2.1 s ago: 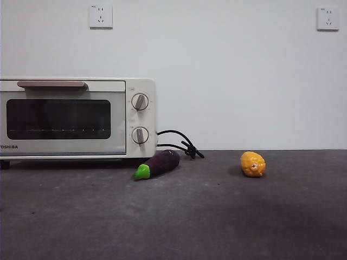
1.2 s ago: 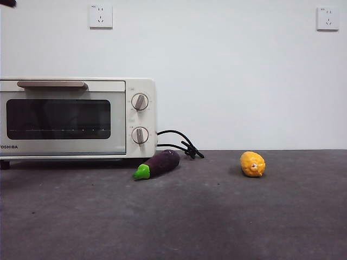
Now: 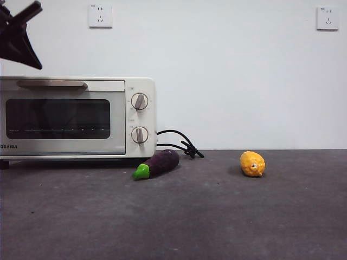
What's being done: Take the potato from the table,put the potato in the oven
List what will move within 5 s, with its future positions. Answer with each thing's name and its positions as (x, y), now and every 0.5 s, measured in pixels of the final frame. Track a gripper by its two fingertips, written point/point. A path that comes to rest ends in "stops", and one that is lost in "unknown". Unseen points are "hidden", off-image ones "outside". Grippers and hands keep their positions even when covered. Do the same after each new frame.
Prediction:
oven door: (62, 118) (62, 118) (62, 118) (62, 118) (61, 118) (60, 119) (57, 123) (52, 136) (51, 146) (50, 161) (50, 161)
left gripper: (40, 69)/(42, 68) (41, 80)/(43, 79) (43, 81)/(45, 80) (41, 82)/(43, 81) (37, 83)/(40, 82) (42, 86)/(44, 85) (34, 100)/(37, 99) (10, 133)/(14, 132) (4, 138)/(8, 137) (14, 108)/(18, 107) outside

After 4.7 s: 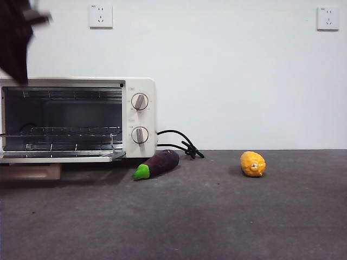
right gripper: outside outside (51, 5)/(84, 25) (0, 43)/(31, 78) (0, 110)/(1, 133) (0, 149)/(0, 167) (0, 170)/(0, 186) (0, 174)/(0, 187) (0, 147)/(0, 158) (0, 105)/(9, 114) (13, 97)/(56, 94)

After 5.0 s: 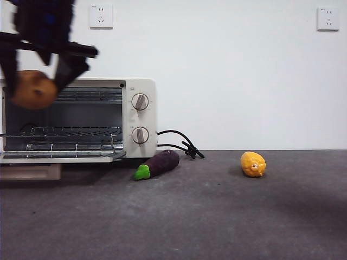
brown potato: (33, 89) (60, 88) (81, 89) (82, 102) (84, 115) (81, 118) stops
right gripper: (11, 97)/(55, 94) (41, 93)/(80, 94) (65, 93)/(99, 95) (65, 107)/(98, 108) (68, 121)/(100, 121) (60, 121)/(101, 124) (56, 127)/(103, 131) (61, 103)/(107, 106) (65, 76)/(110, 79) outside outside

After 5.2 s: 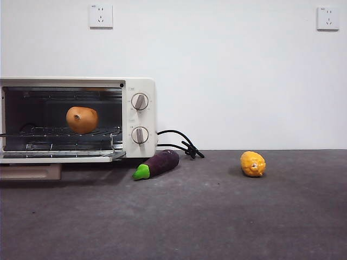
oven door: (50, 161) (50, 161) (50, 161) (51, 152) (54, 130) (58, 121) (62, 118) stops
brown potato: (82, 120) (82, 120) (82, 120) (85, 118) (87, 112) (90, 113) (93, 116) stops
left gripper: outside outside outside outside outside outside outside (10, 67)/(12, 65) (28, 28)/(30, 25) outside outside

